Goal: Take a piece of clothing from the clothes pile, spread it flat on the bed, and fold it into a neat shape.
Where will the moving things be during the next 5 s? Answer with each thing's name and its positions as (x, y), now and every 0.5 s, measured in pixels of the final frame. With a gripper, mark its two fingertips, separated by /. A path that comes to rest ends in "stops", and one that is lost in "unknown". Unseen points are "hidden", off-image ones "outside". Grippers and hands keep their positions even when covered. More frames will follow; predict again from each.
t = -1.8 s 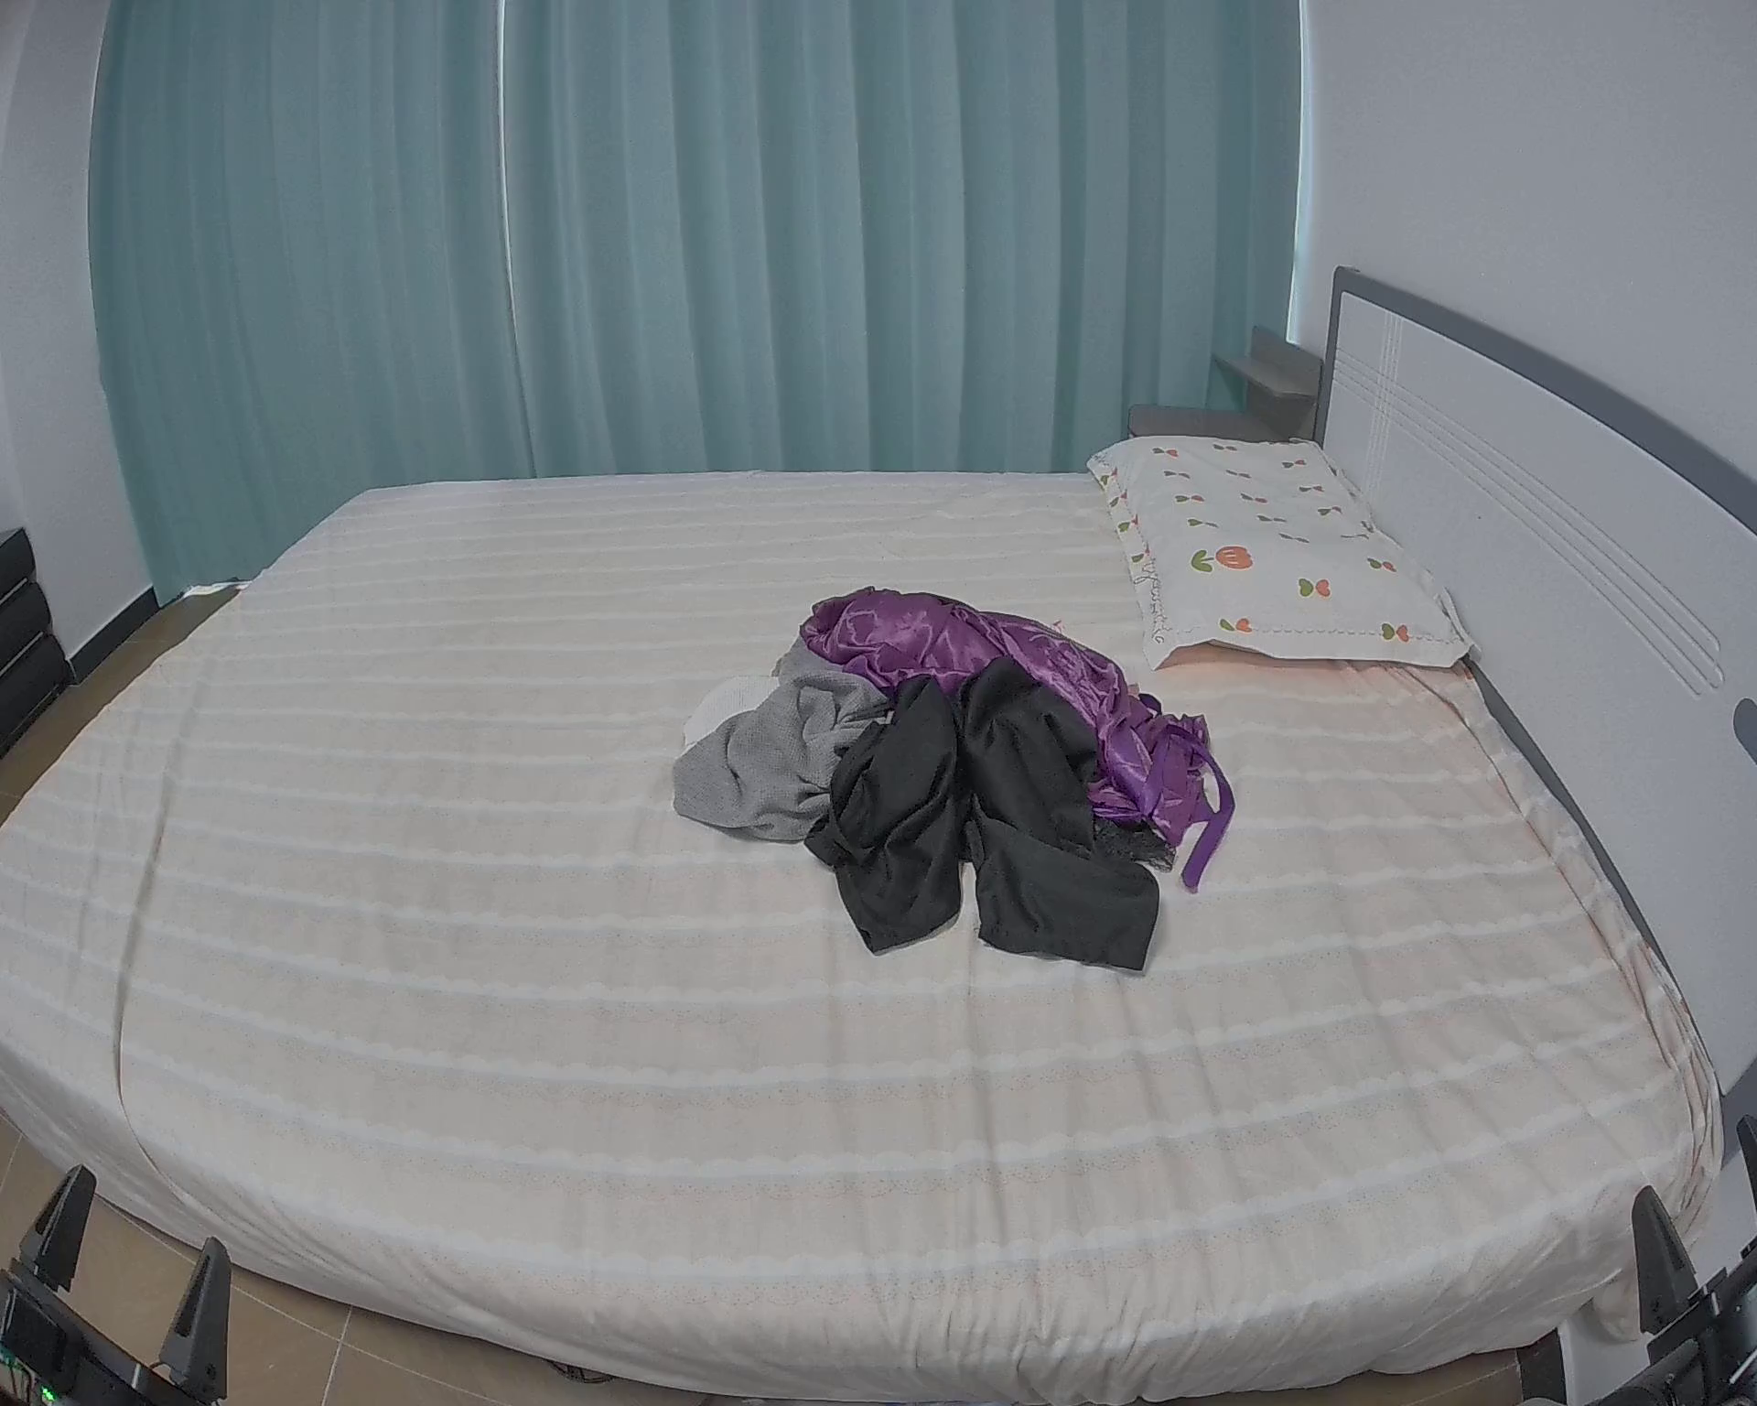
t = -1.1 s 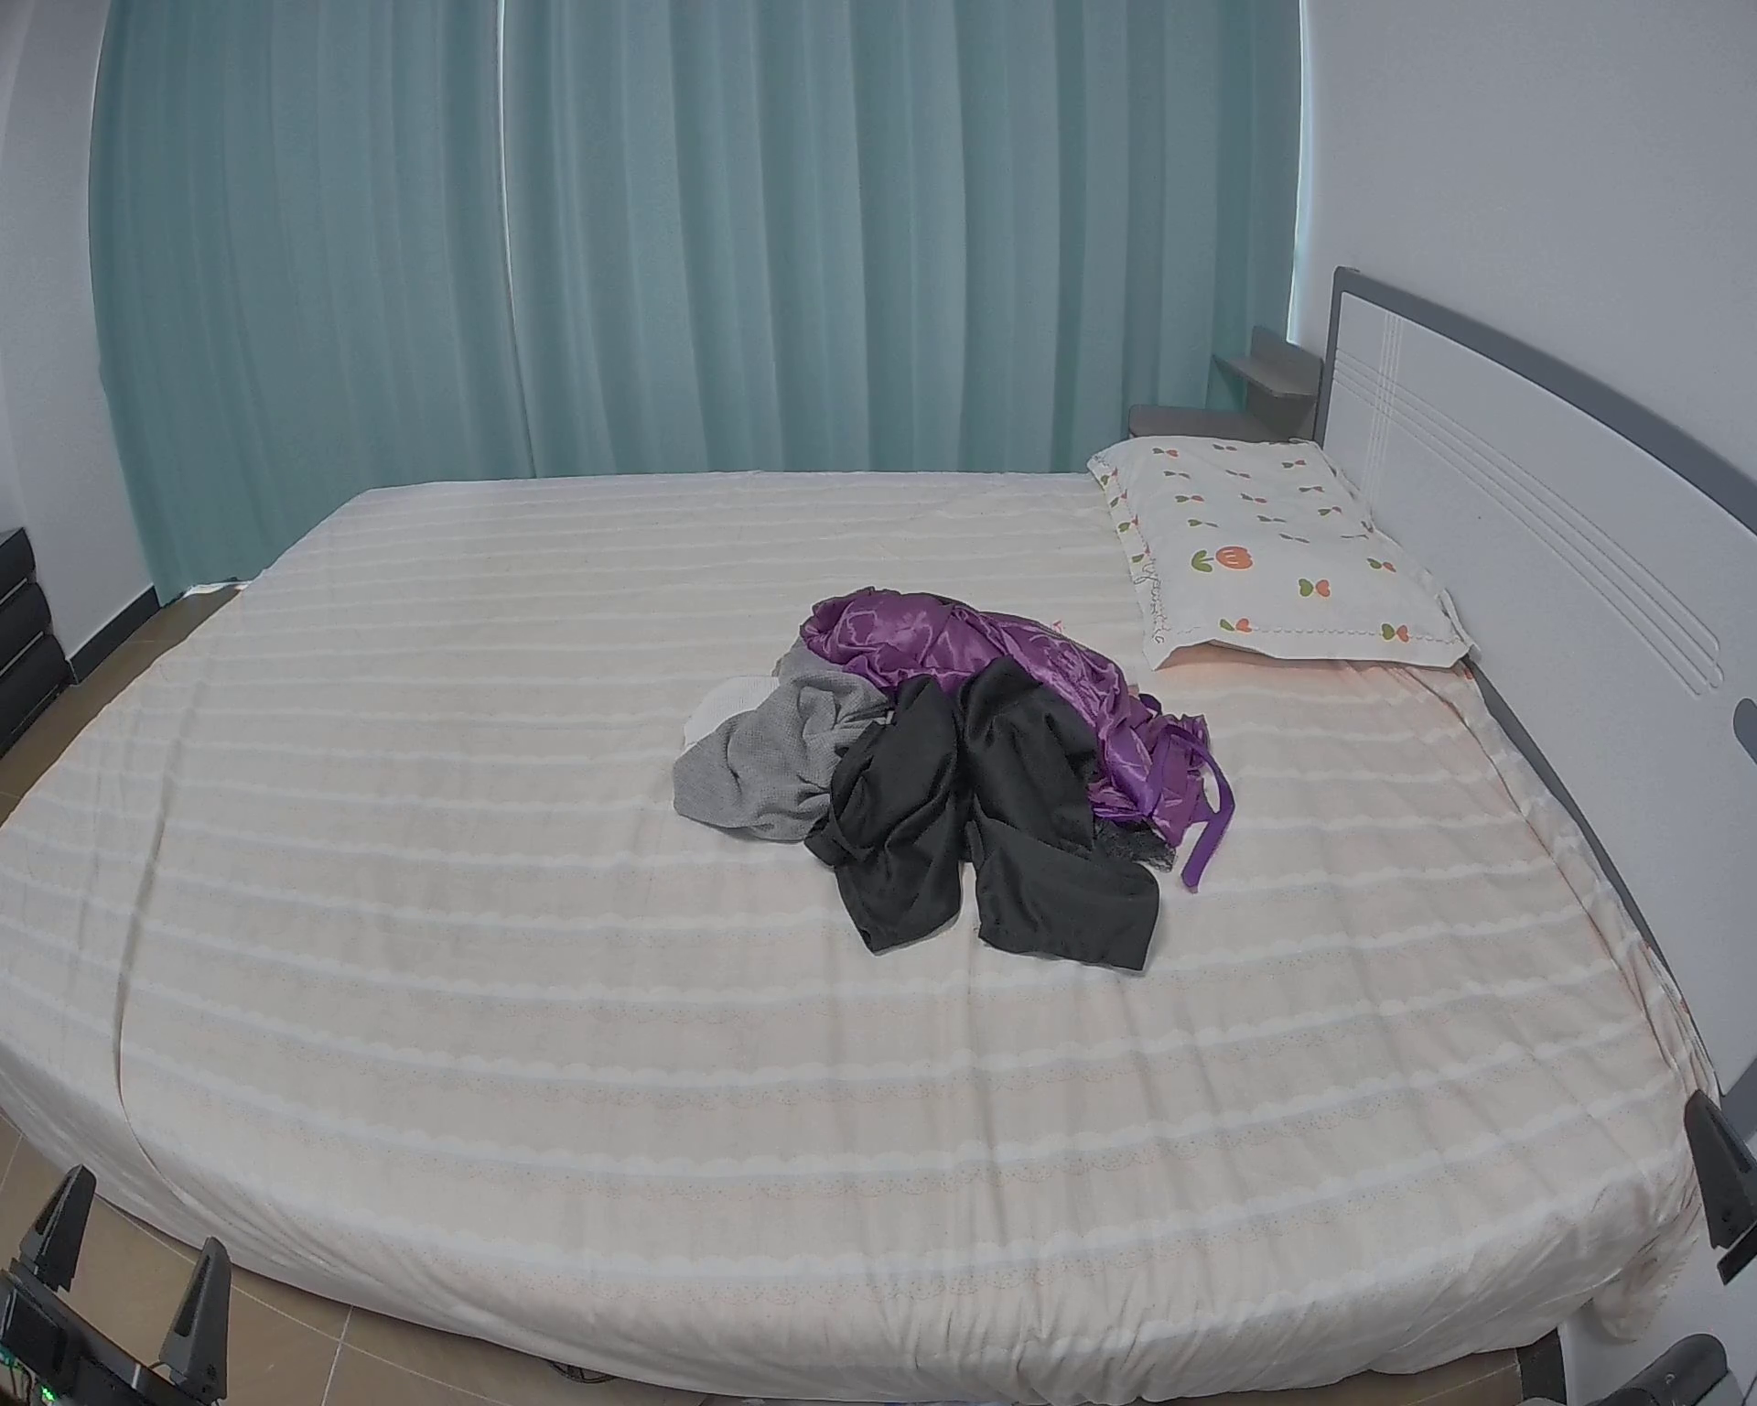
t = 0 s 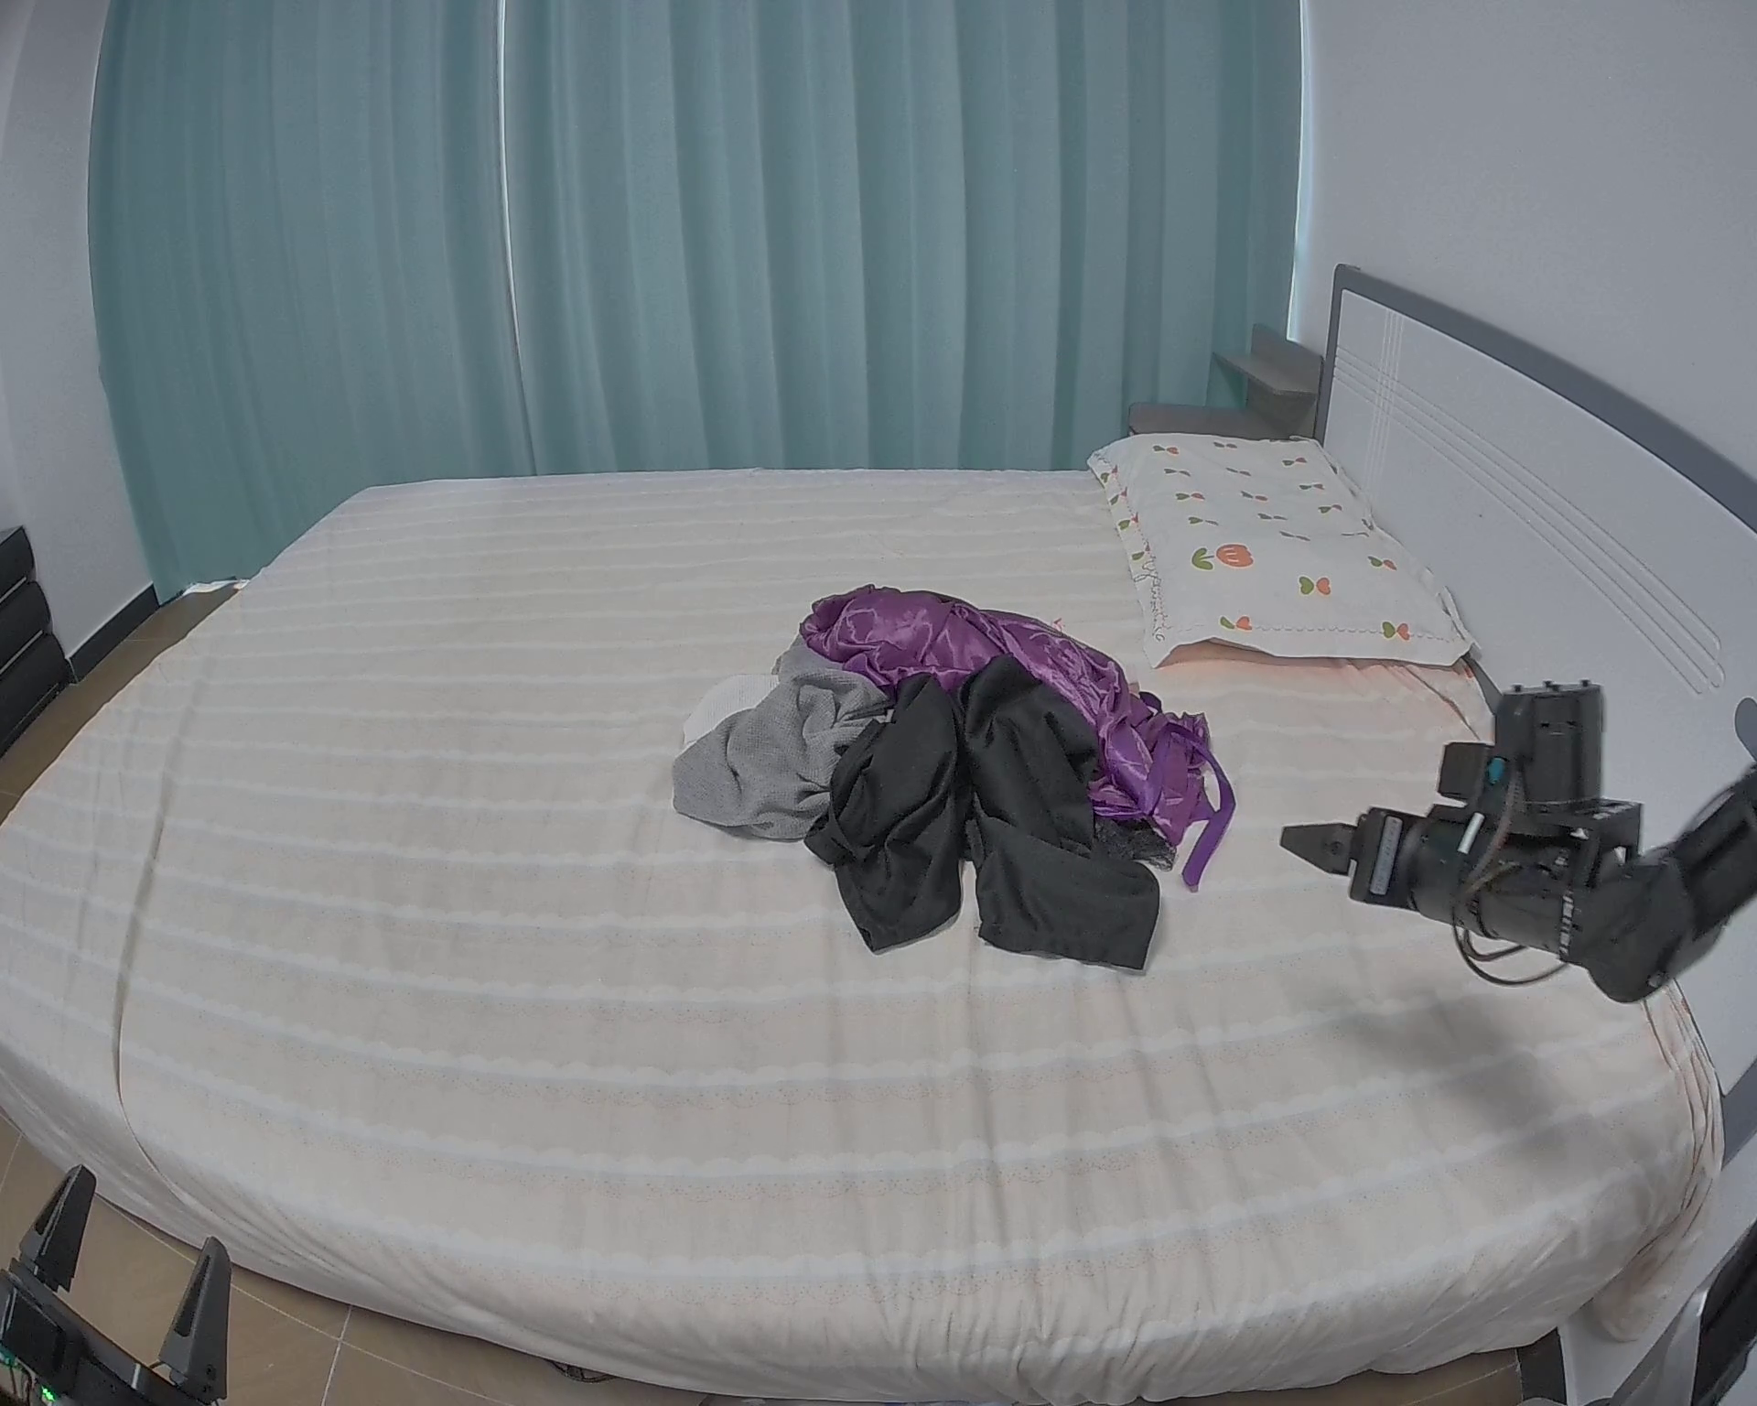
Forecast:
black T-shirt: (983, 816) (983, 816) (983, 816) (983, 813) (986, 824) (1010, 851) (1054, 833) (1088, 819) (1082, 823) (1084, 819) (1089, 800)
robot's left gripper: (89, 1171)/(213, 1241) (89, 1171)/(213, 1241) (89, 1171)/(213, 1241) (89, 1171)/(213, 1241) (89, 1171)/(213, 1241) (89, 1171)/(213, 1241) (89, 1171)/(213, 1241) (84, 1164)/(216, 1244) (64, 1075)/(174, 1167) (275, 1099)/(394, 1193) (486, 1040)/(618, 1099)
robot's right gripper: (1291, 840)/(1394, 860) (1142, 848)/(1233, 883) (1070, 871)/(1161, 903) (1079, 892)/(1085, 894) (1102, 901)/(1108, 904) (1112, 845)/(1118, 850) (1158, 655)/(1162, 661) (1196, 593)/(1199, 599) (1184, 603)/(1187, 609) (1187, 594)/(1191, 600) (1194, 551)/(1197, 557)

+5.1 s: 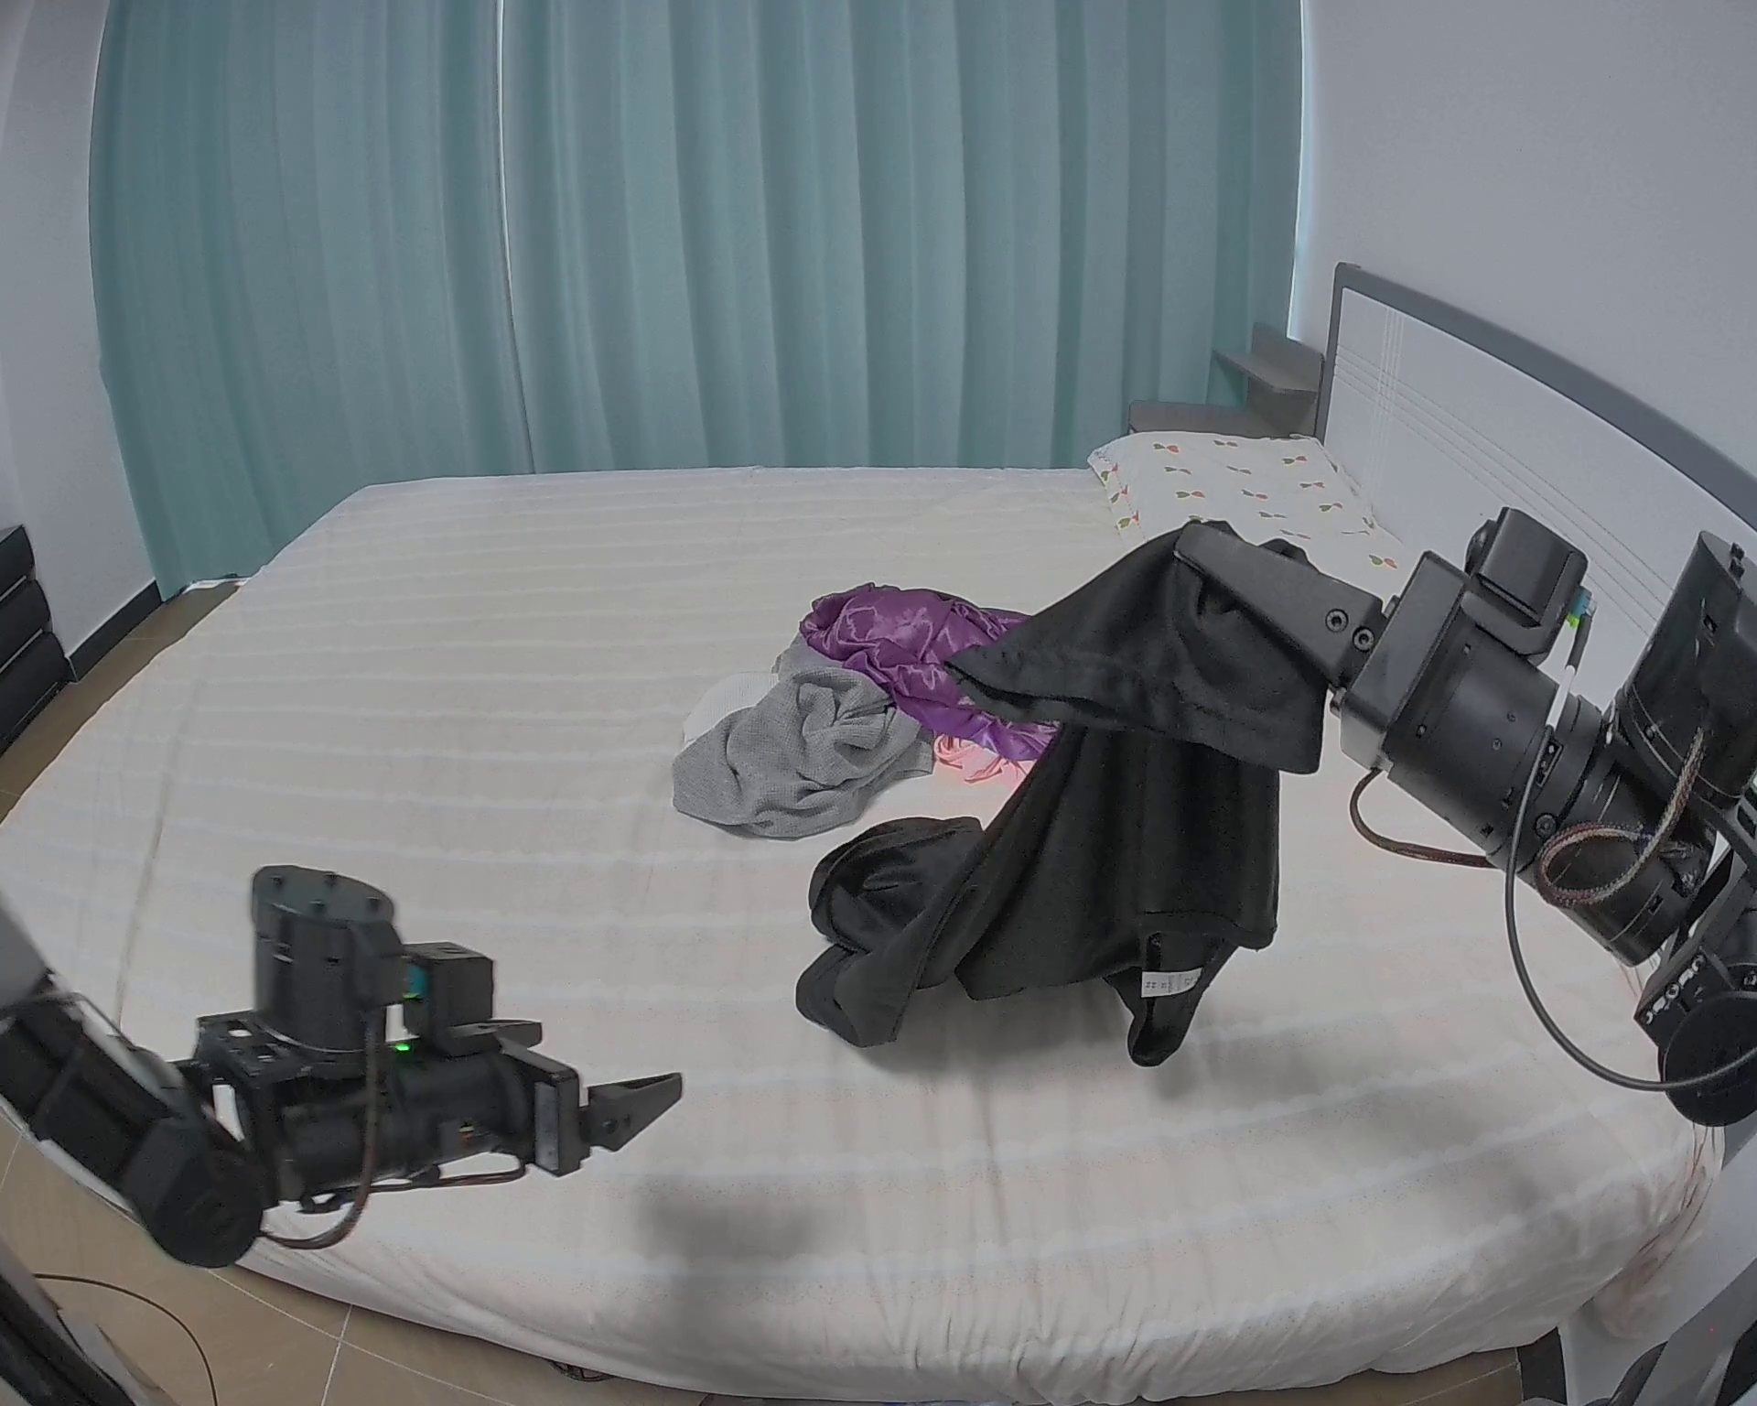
black T-shirt: (1087, 796) (1082, 788) (1087, 794) (1111, 795) (1116, 838) (1068, 796) (980, 822) (947, 920) (938, 979) (941, 960) (945, 942)
robot's left gripper: (534, 1033)/(669, 1083) (768, 1006)/(902, 1027) (792, 965)/(921, 964) (710, 947)/(821, 936) (730, 921)/(739, 918) (605, 785)/(615, 780) (522, 665)/(530, 656) (602, 870)/(610, 863) (609, 925)/(617, 918) (613, 942)/(621, 936) (603, 915)/(611, 909)
robot's right gripper: (1191, 545)/(1195, 551) (1181, 528)/(1185, 534) (1192, 538)/(1196, 545) (1261, 424)/(1264, 431) (1253, 530)/(1257, 536) (1246, 512)/(1251, 518) (1272, 489)/(1277, 495) (1187, 757)/(1192, 762) (1186, 790)/(1190, 794) (1193, 799)/(1198, 804) (1193, 803)/(1198, 808)

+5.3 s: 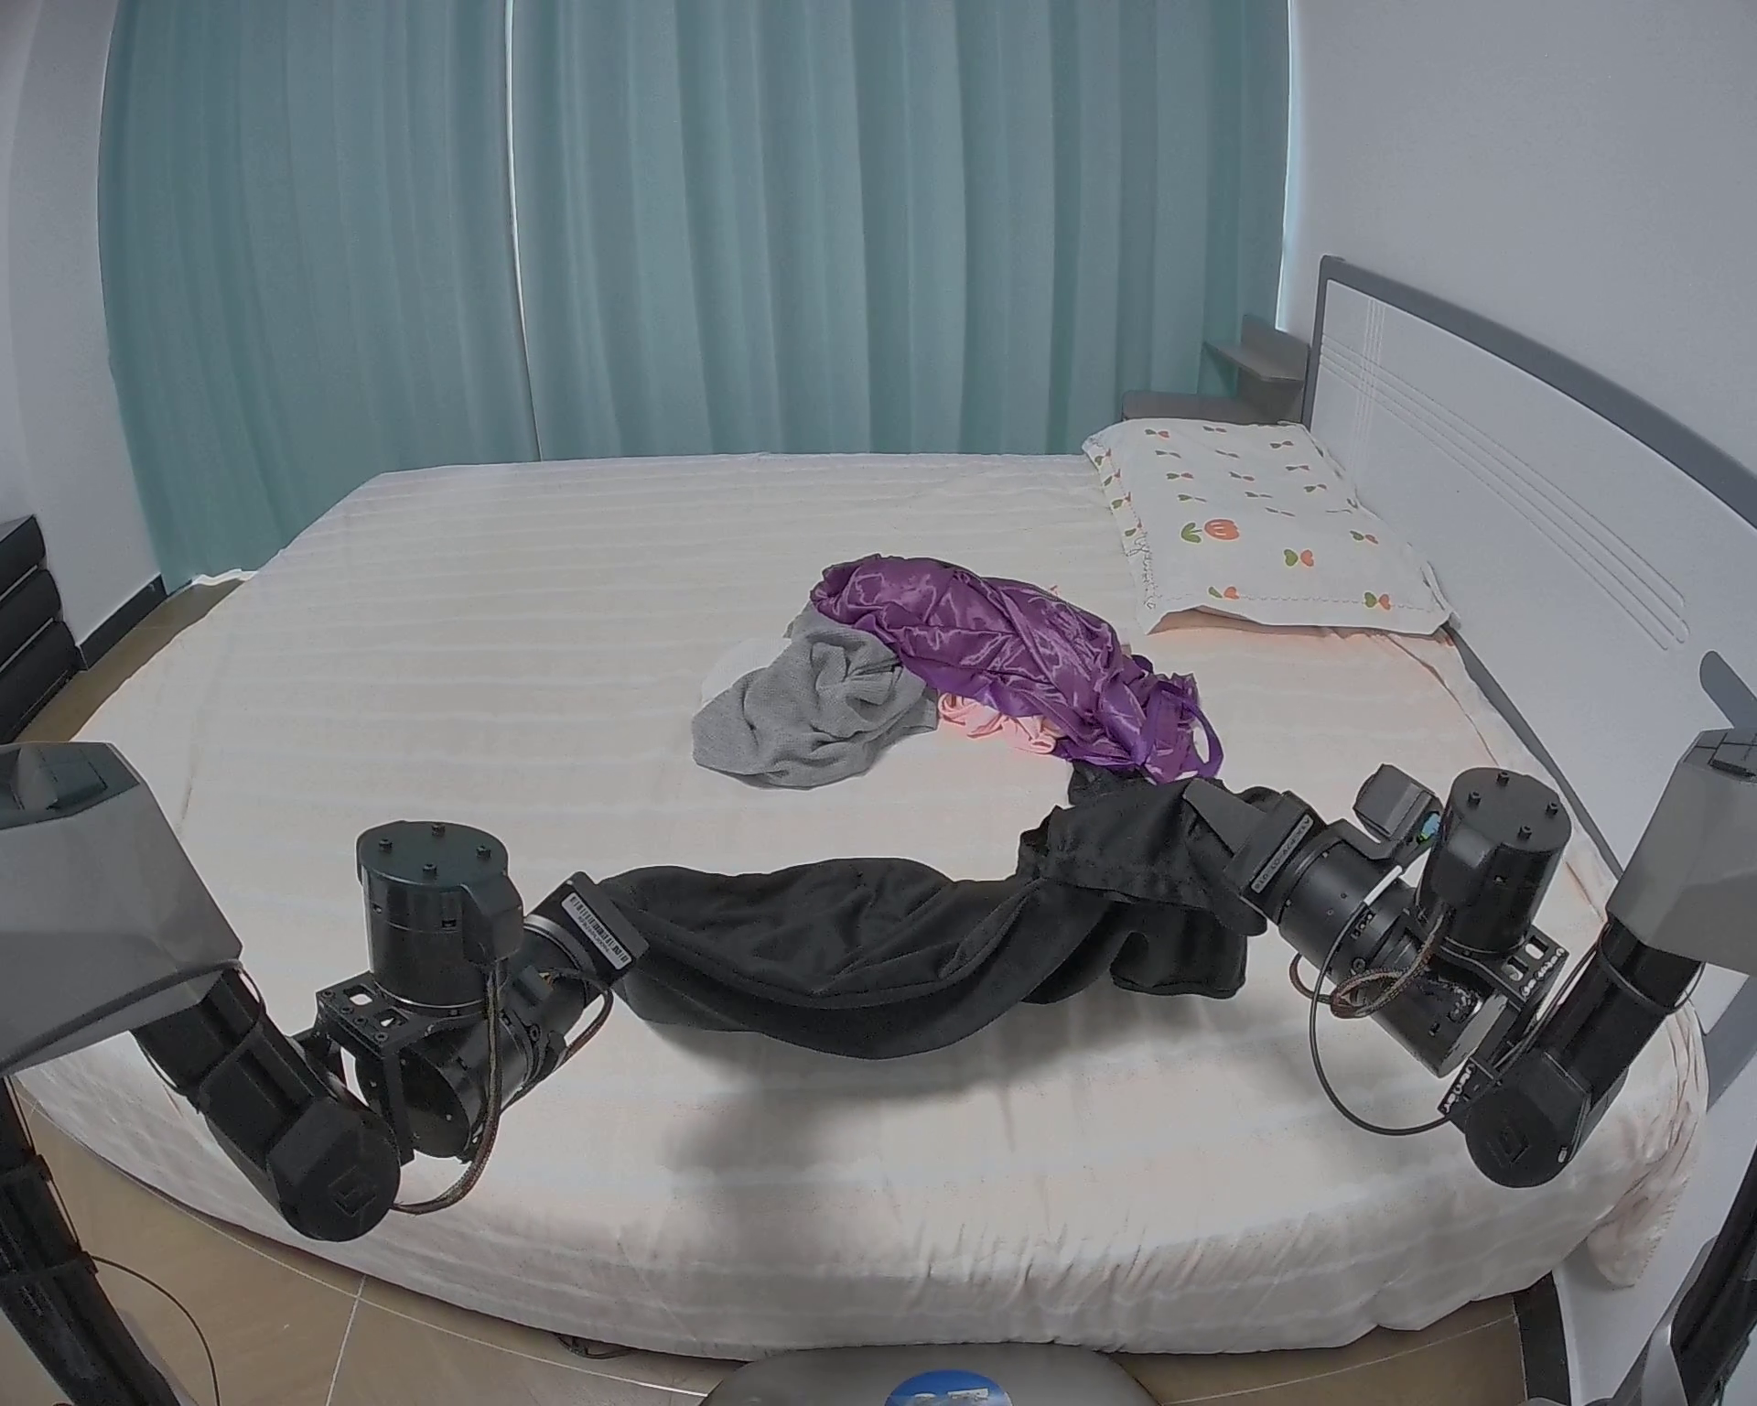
black T-shirt: (947, 931) (983, 928) (1027, 942) (1032, 934) (1034, 937) (1036, 941) (1038, 945) (1033, 887) (1028, 830) (1015, 839) (1000, 864)
robot's left gripper: (602, 906)/(609, 900) (597, 890)/(604, 884) (586, 879)/(593, 872) (585, 878)/(593, 871) (585, 879)/(593, 872) (585, 879)/(593, 872) (588, 881)/(596, 874) (583, 870)/(591, 863) (541, 791)/(549, 783) (518, 580)/(528, 571) (567, 567)/(575, 559)
robot's right gripper: (1197, 794)/(1201, 798) (1212, 776)/(1217, 780) (1219, 772)/(1224, 776) (1225, 766)/(1229, 771) (1229, 768)/(1234, 773) (1231, 766)/(1236, 770) (1232, 769)/(1236, 774) (1245, 757)/(1250, 761) (1364, 600)/(1368, 605) (1460, 377)/(1464, 384) (1322, 386)/(1328, 391)

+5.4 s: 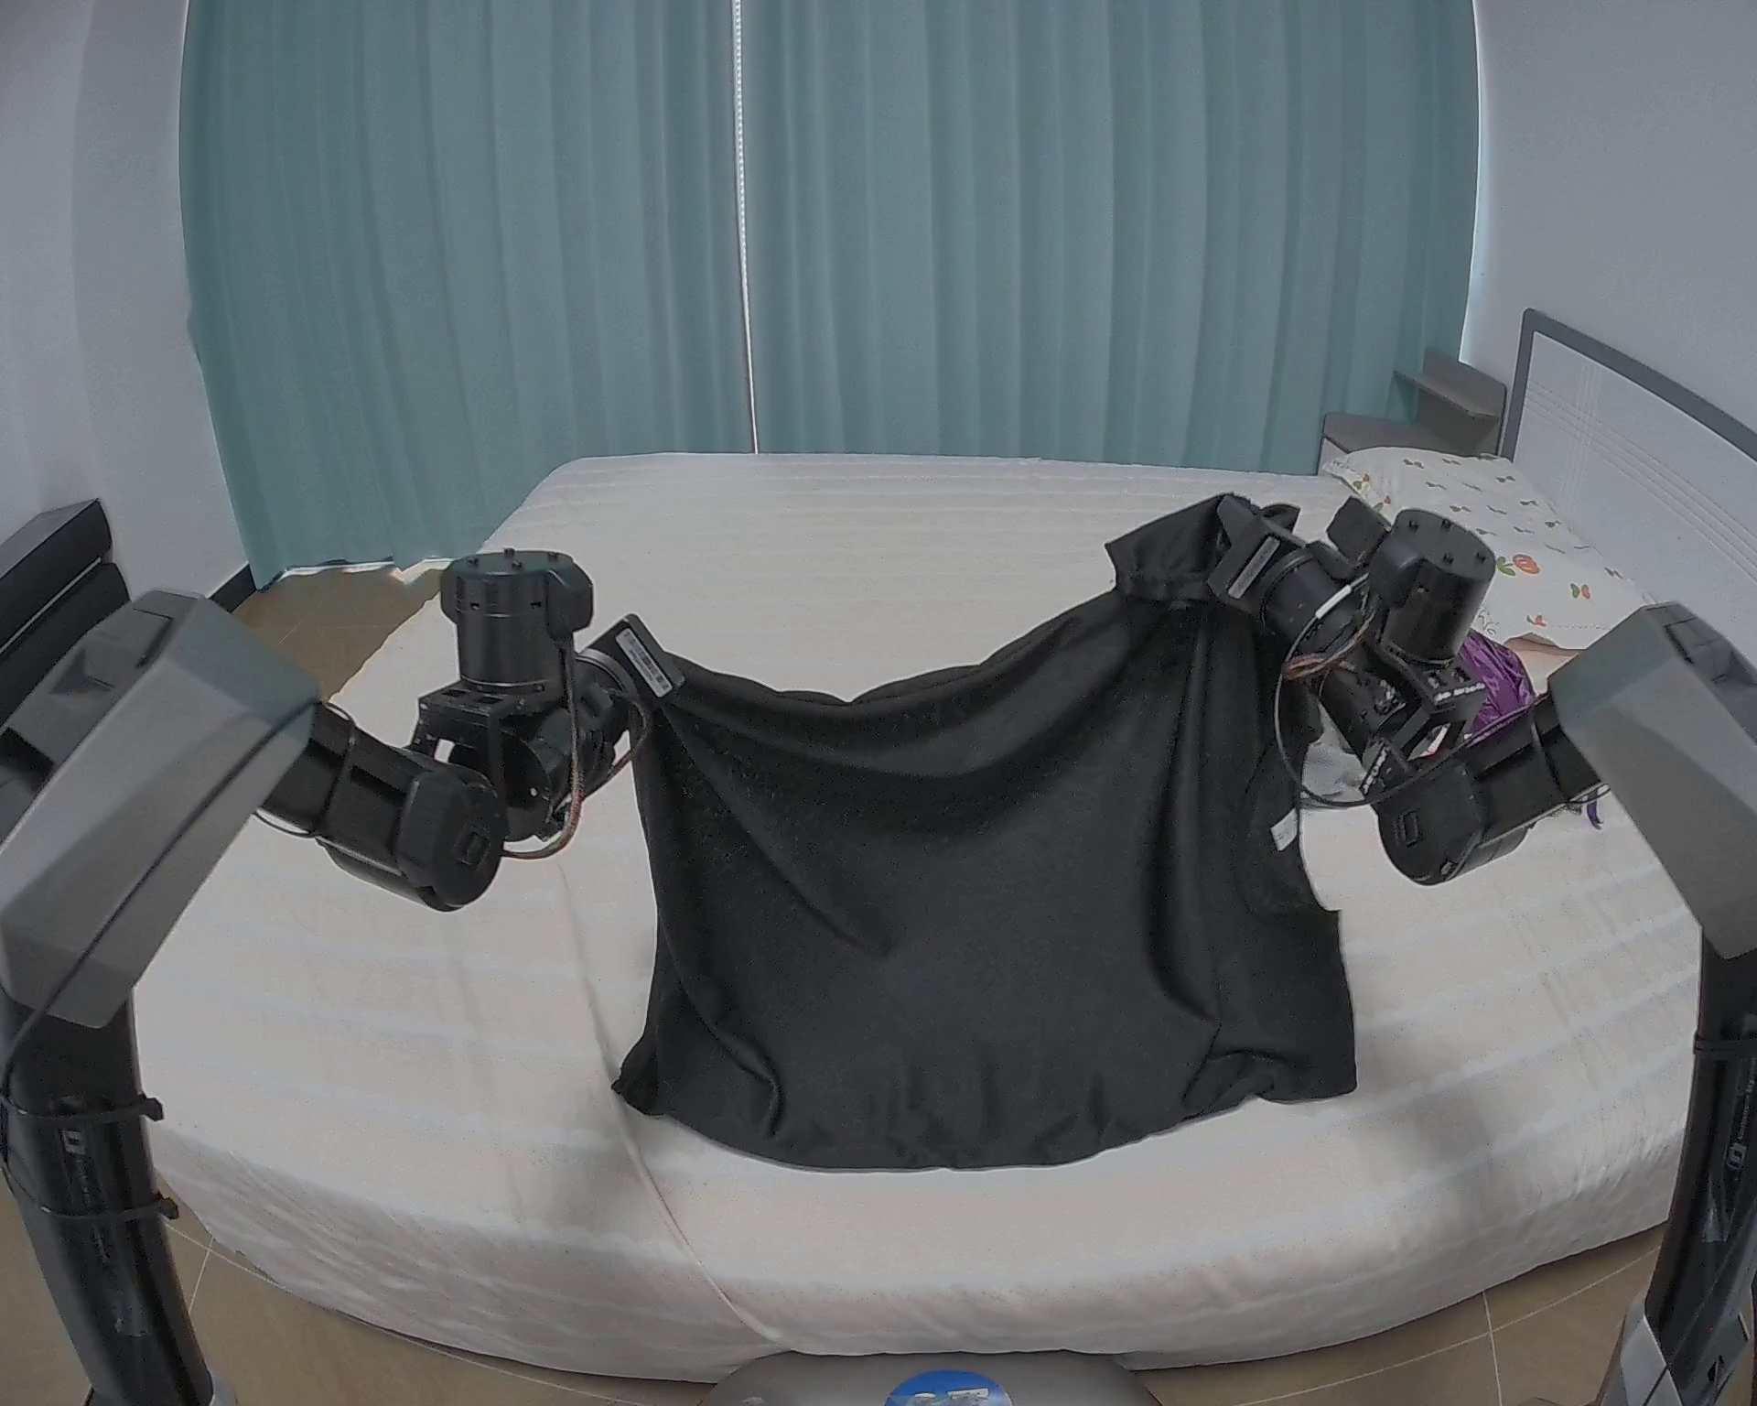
black T-shirt: (988, 884) (983, 925) (978, 967) (980, 983) (980, 983) (980, 983) (974, 969) (969, 956) (942, 952) (925, 957) (921, 964)
robot's left gripper: (626, 664)/(634, 658) (680, 776)/(693, 767) (603, 816)/(682, 745) (548, 886)/(625, 820) (542, 959)/(626, 895) (552, 1049)/(633, 968) (565, 1084)/(647, 1000) (588, 1089)/(669, 1002) (591, 1083)/(669, 992) (576, 1083)/(660, 1000) (557, 1088)/(649, 1018)
robot's right gripper: (1233, 513)/(1239, 517) (1180, 694)/(1204, 704) (1193, 691)/(1271, 742) (1215, 773)/(1291, 822) (1228, 795)/(1298, 853) (1268, 900)/(1328, 966) (1273, 979)/(1322, 1055) (1260, 992)/(1310, 1066) stops

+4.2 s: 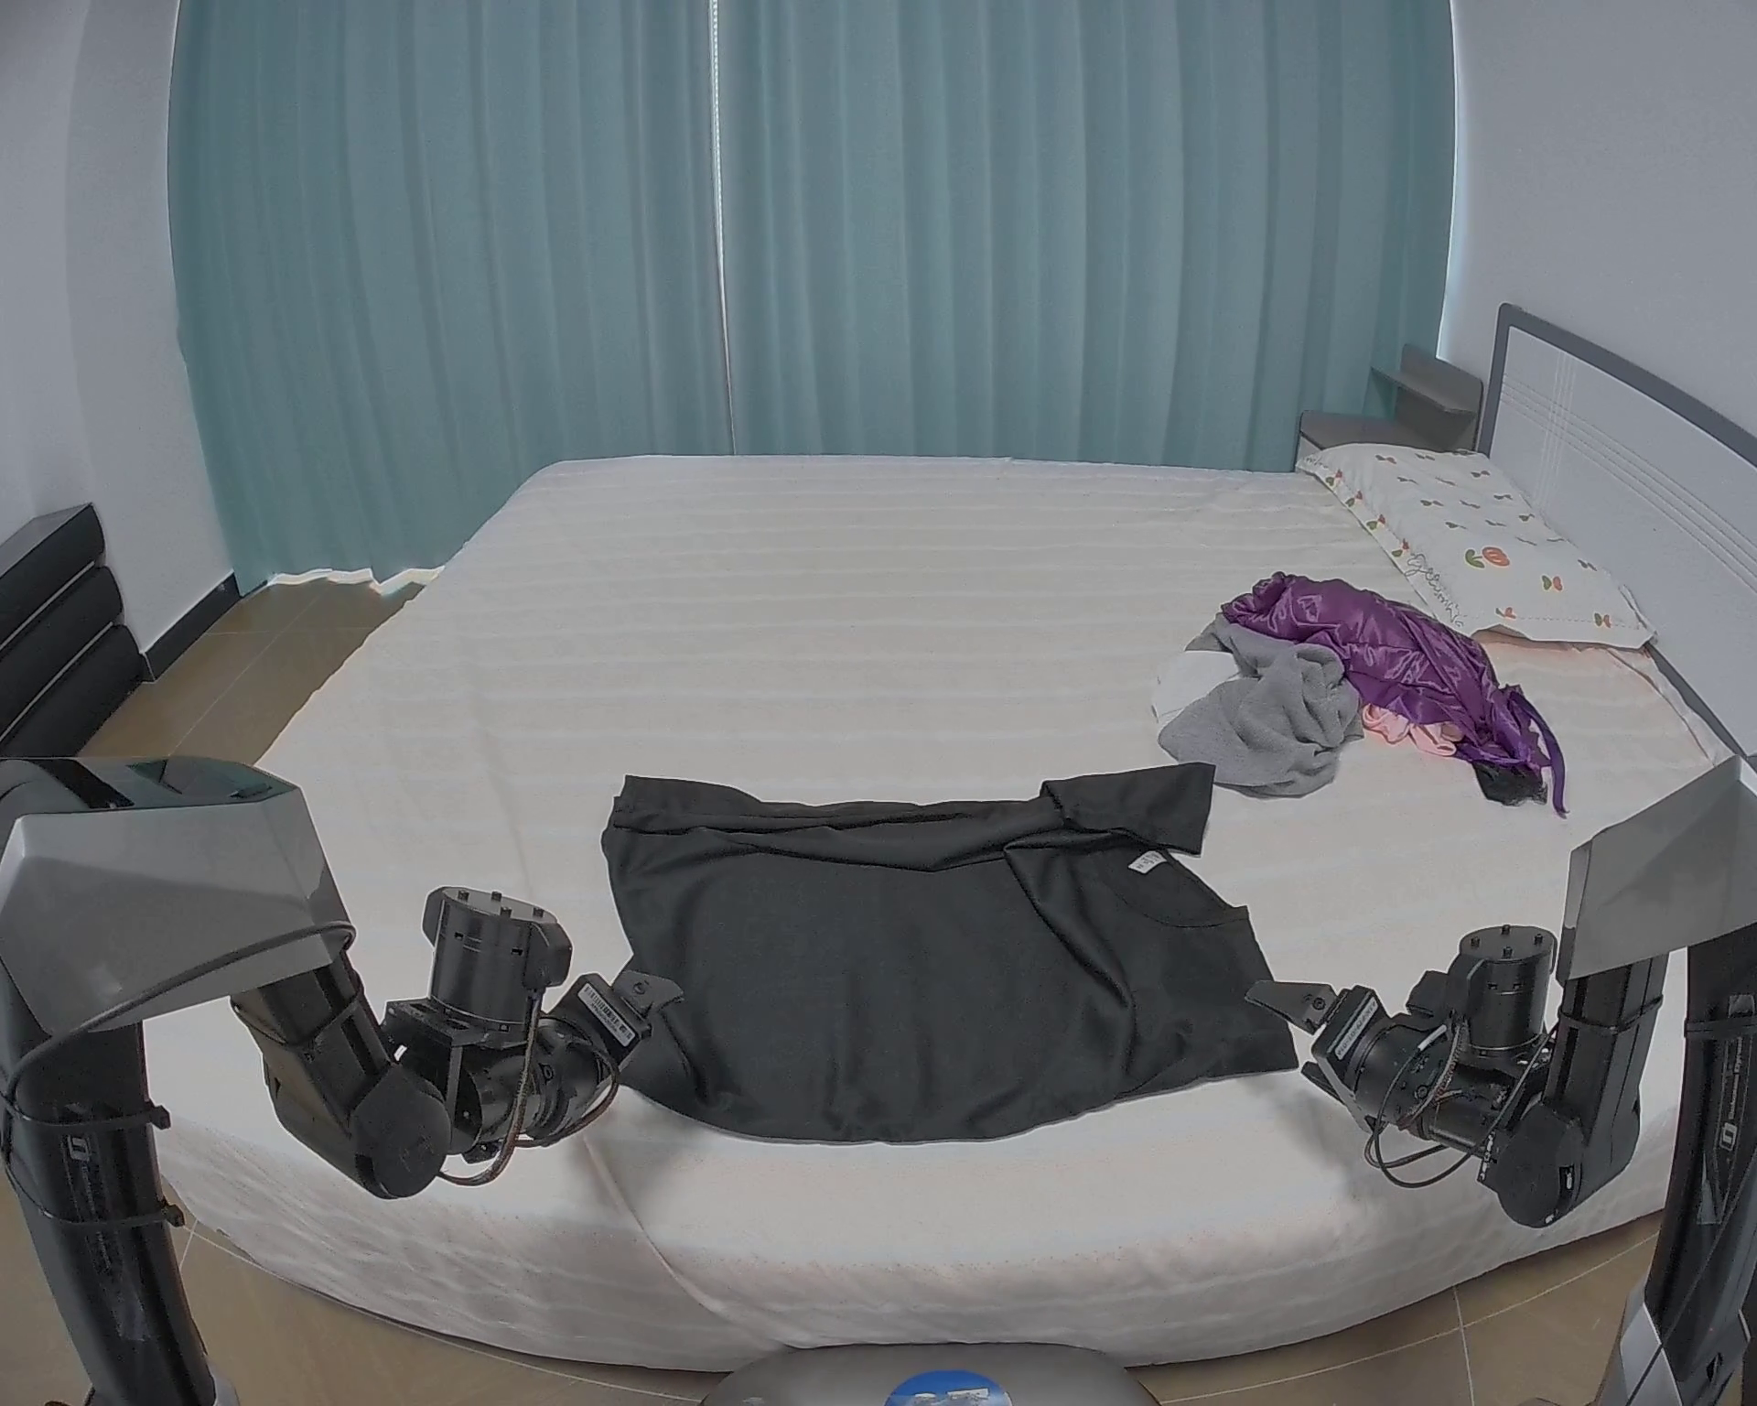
black T-shirt: (928, 953) (924, 960) (920, 966) (917, 967) (913, 971) (912, 972) (912, 970) (912, 969) (912, 969) (899, 951) (870, 937)
robot's left gripper: (590, 1081)/(669, 990) (566, 1091)/(654, 1014) (564, 1083)/(639, 1028) (556, 1099)/(562, 1096) (522, 1128)/(528, 1126) (521, 1112)/(528, 1110) (517, 1100)/(523, 1098) (523, 1088)/(530, 1085) stops
robot's right gripper: (1256, 993)/(1308, 1067) (1251, 997)/(1304, 1070) (1250, 995)/(1303, 1069) (1256, 996)/(1310, 1068) (1264, 1030)/(1336, 1084) (1262, 1027)/(1293, 1047) (1264, 986)/(1268, 989) (1228, 994)/(1305, 1038) (1250, 997)/(1254, 999) (1229, 883)/(1232, 886) (1188, 810)/(1192, 812)

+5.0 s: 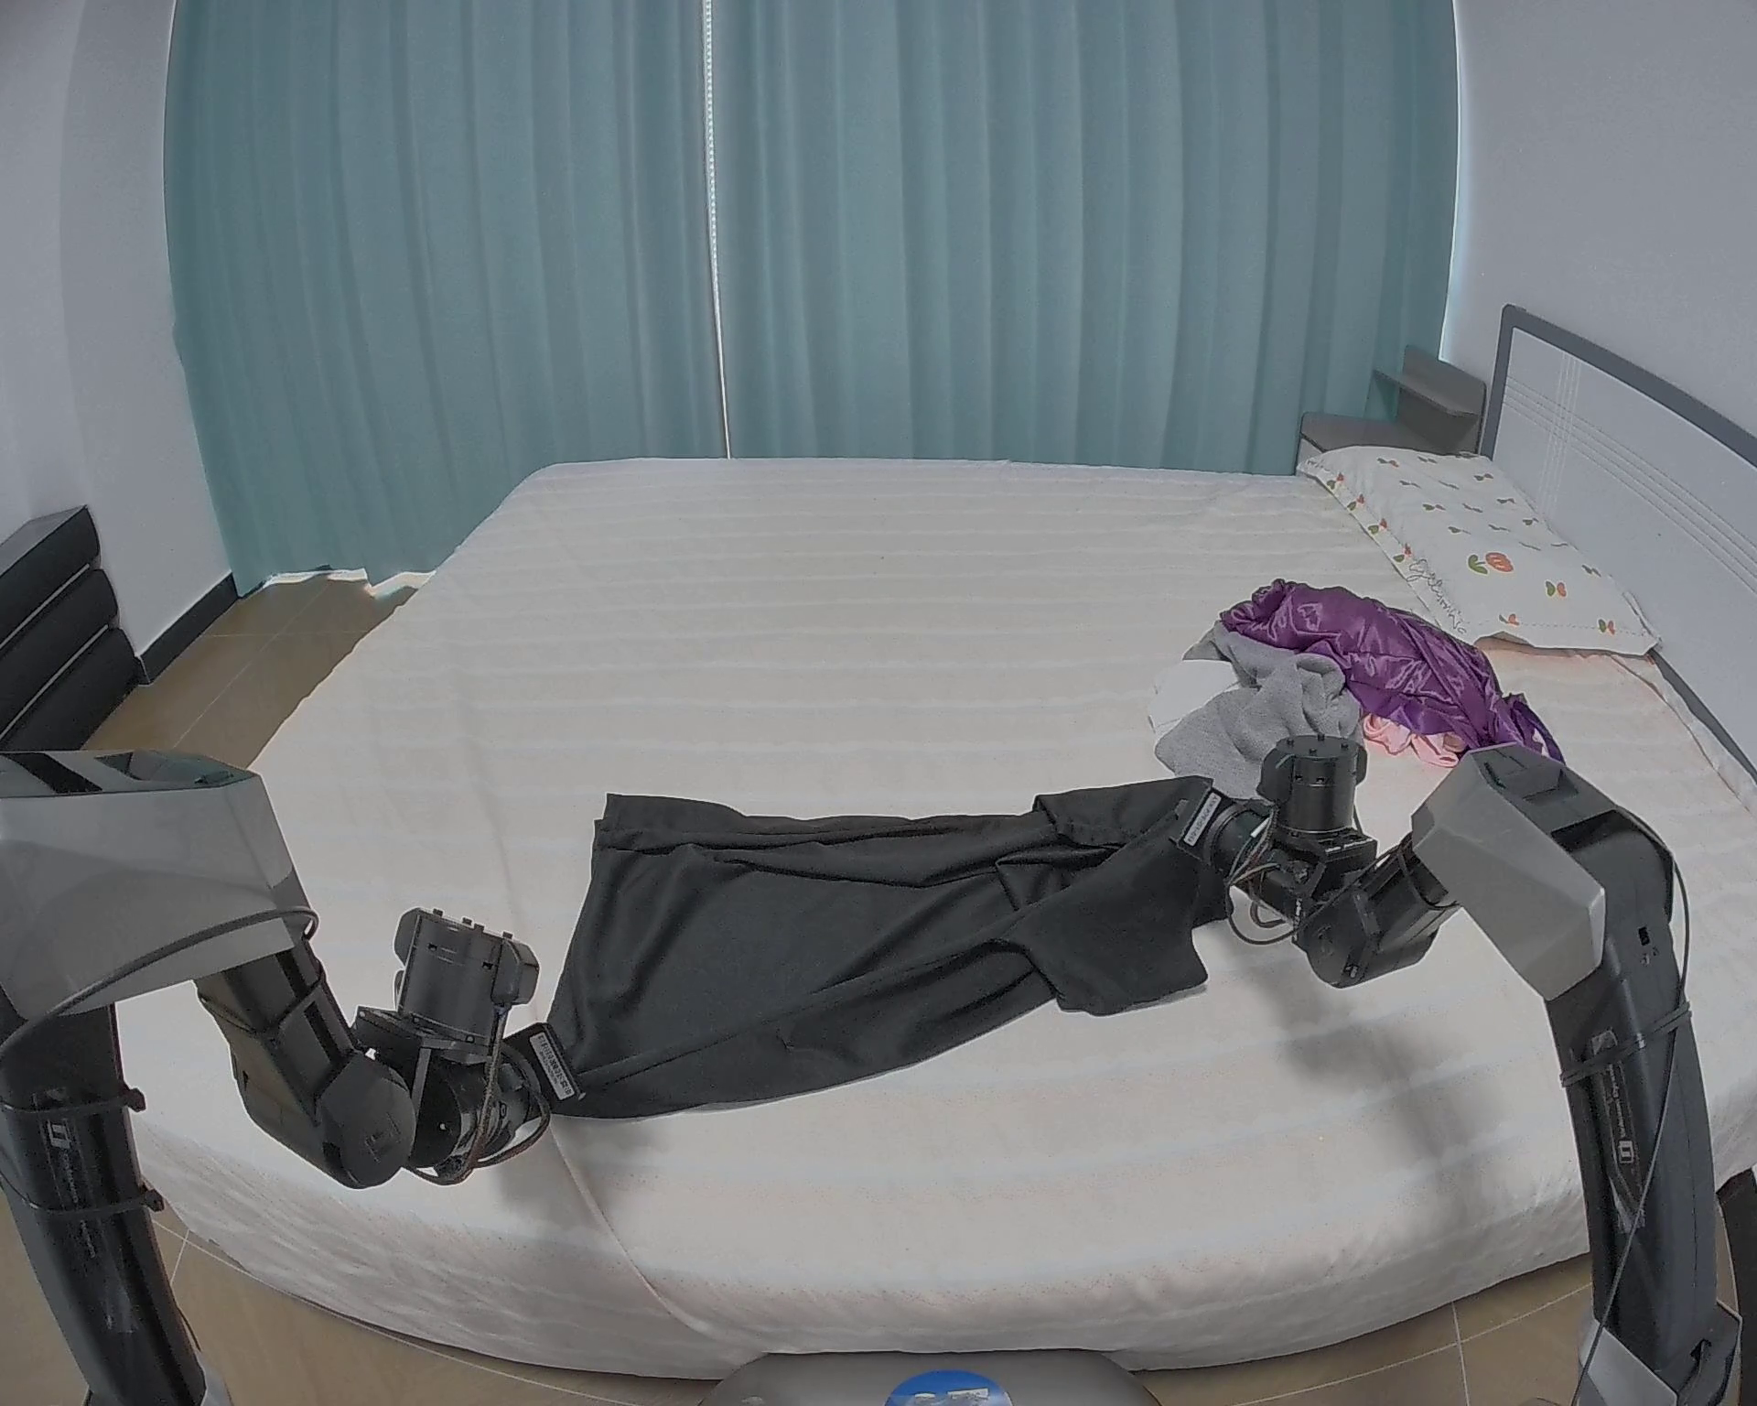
black T-shirt: (868, 936) (868, 939) (869, 939) (870, 939) (888, 942) (905, 966) (907, 1015) (893, 1040) stops
robot's left gripper: (527, 1077)/(533, 1074) (527, 1079)/(533, 1077) (527, 1080)/(533, 1077) (524, 1079)/(530, 1076) (518, 1076)/(524, 1074) (483, 1086)/(490, 1085) (449, 1158)/(457, 1158) (460, 1178)/(467, 1178) (463, 1184)/(470, 1185) (463, 1186)/(471, 1187) (467, 1198)/(474, 1198)
robot's right gripper: (1185, 811)/(1190, 814) (1154, 811)/(1229, 856) (1154, 934)/(1232, 974) (1160, 959)/(1183, 970) (1209, 976)/(1213, 979) (1289, 1046)/(1293, 1049) (1327, 1155)/(1332, 1157) (1311, 1217)/(1339, 1220) (1228, 1154)/(1314, 1170) (1227, 1160)/(1257, 1164) (1292, 1182)/(1296, 1183)

